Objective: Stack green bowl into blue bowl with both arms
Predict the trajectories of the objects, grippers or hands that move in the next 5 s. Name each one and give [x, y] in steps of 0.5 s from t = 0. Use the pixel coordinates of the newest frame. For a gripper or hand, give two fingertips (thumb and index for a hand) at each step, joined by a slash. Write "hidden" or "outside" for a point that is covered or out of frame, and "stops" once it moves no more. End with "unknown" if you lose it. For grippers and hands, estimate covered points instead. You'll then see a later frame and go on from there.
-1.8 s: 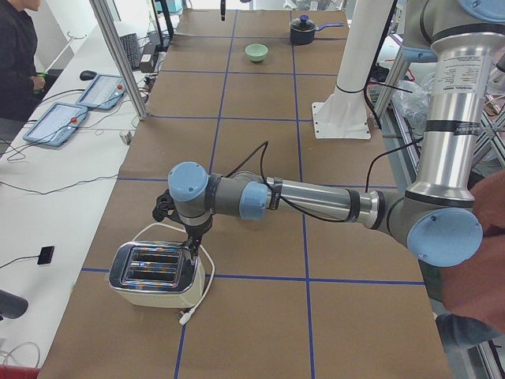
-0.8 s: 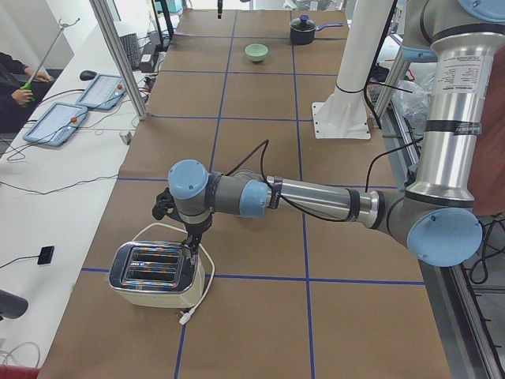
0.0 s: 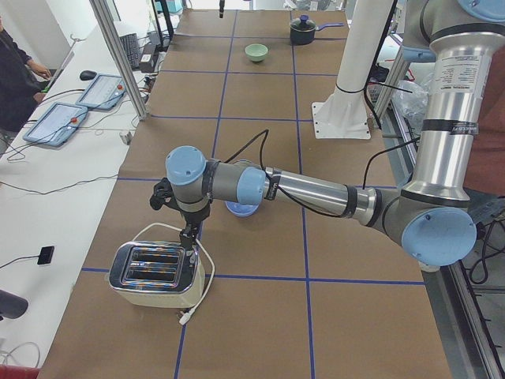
blue bowl: [242, 202] [242, 202] [242, 202] [242, 202] [242, 202] [242, 202] [242, 202] [242, 202] [242, 202] [241, 197] [239, 190]
hand on the left: [43, 94]/[45, 97] [43, 93]/[46, 96] [44, 91]/[47, 94] [43, 92]/[46, 96] [37, 102]/[39, 106] [33, 106]/[36, 110] [37, 98]/[40, 102] [46, 81]/[51, 85] [55, 65]/[61, 68] [48, 71]/[54, 75] [38, 79]/[43, 84]
hand on the right: [47, 69]/[50, 77] [51, 67]/[56, 73] [55, 65]/[62, 69] [58, 64]/[66, 66] outside outside [53, 72]/[59, 75] [53, 67]/[60, 69] [52, 61]/[60, 63] stops
robot's left gripper: [193, 243]/[206, 217] [193, 241]/[205, 215] [198, 226]/[207, 202] [206, 217]/[214, 195] [210, 218]/[217, 198] [215, 219]/[220, 199] [217, 220]/[223, 200] [227, 221]/[232, 202] [233, 221]/[237, 202] [234, 220]/[237, 208] [235, 216]/[236, 212]
robot's right gripper: [221, 20]/[221, 14] [221, 20]/[222, 14] [221, 19]/[222, 14] [223, 17]/[224, 11] [228, 16]/[228, 10] [229, 16]/[230, 11] [230, 16]/[230, 11] [232, 18]/[232, 13] stops

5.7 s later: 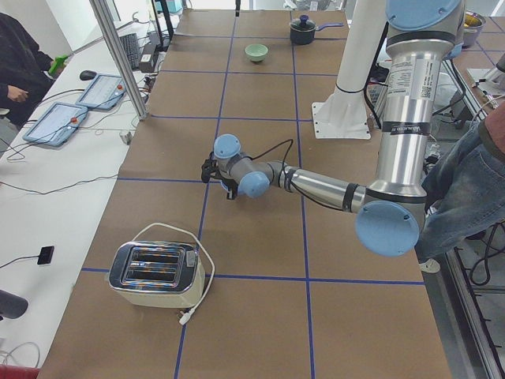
blue bowl: [236, 181] [230, 139] [235, 121] [242, 106] [244, 108] [246, 111] [247, 113] stops
hand on the left: [24, 91]/[28, 96] [32, 79]/[35, 84] [57, 78]/[63, 79] [84, 78]/[93, 75] [86, 77]/[95, 74] stops
robot's left gripper: [235, 197]/[235, 196] [229, 152]/[229, 152] [238, 125]/[238, 124] [245, 117]/[245, 116] [247, 118]/[247, 118] [248, 123]/[248, 122] [249, 123]/[249, 122] [250, 122]/[249, 112] [241, 120]/[241, 105] [235, 122]/[236, 107] [235, 123]/[235, 107]
robot's right gripper: [236, 18]/[236, 13] [242, 20]/[242, 15] [248, 30]/[247, 24] [249, 40]/[247, 34] [249, 46]/[248, 40] [251, 48]/[249, 41] [251, 48]/[249, 41] [252, 48]/[250, 41] [256, 48]/[254, 41] [255, 51]/[253, 45] [254, 52]/[254, 50]

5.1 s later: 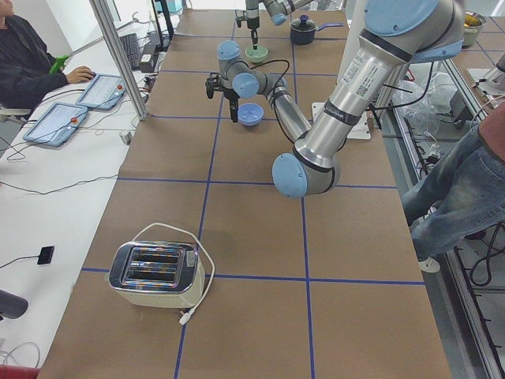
green bowl: [256, 54] [251, 52] [246, 51] [242, 58] [241, 71] [239, 85] [240, 96] [241, 99] [244, 104] [245, 107] [246, 107]
robot's left gripper: [235, 123]/[235, 107] [235, 125]/[236, 110] [230, 142]/[233, 125] [231, 166]/[237, 149] [239, 193]/[246, 174] [232, 213]/[241, 192] [222, 219]/[232, 197] [219, 217]/[229, 195] [216, 213]/[226, 190] stops
robot's right gripper: [254, 51]/[254, 51] [254, 51]/[254, 50] [249, 49]/[249, 48] [238, 50]/[238, 50] [239, 67]/[239, 66] [242, 82]/[242, 82] [242, 93]/[242, 93] [240, 98]/[240, 98] [245, 102]/[245, 102] stops

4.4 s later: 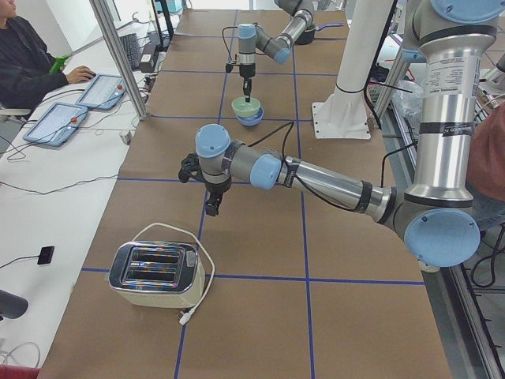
hand on the right: outside outside [103, 44]/[110, 42] [103, 44]/[110, 42] [103, 44]/[110, 41] [103, 43]/[110, 41] [104, 43]/[111, 41] [104, 43]/[111, 41] [99, 44]/[106, 42] [77, 50]/[85, 47] [63, 54]/[71, 51]
robot's left gripper: [215, 213]/[225, 190] [216, 213]/[225, 190] [216, 213]/[226, 190] [216, 213]/[226, 190] [215, 213]/[225, 190] [214, 215]/[225, 191] [212, 225]/[223, 201] [210, 235]/[221, 210] [210, 249]/[221, 223] [212, 260]/[221, 232] [211, 259]/[220, 232]
robot's right gripper: [247, 103]/[247, 103] [247, 103]/[247, 102] [247, 103]/[247, 102] [248, 104]/[248, 103] [244, 101]/[246, 96] [226, 69]/[230, 65] [220, 34]/[220, 29] [226, 22]/[224, 16] [231, 16]/[229, 10] [231, 14]/[229, 7] [229, 12]/[227, 4]

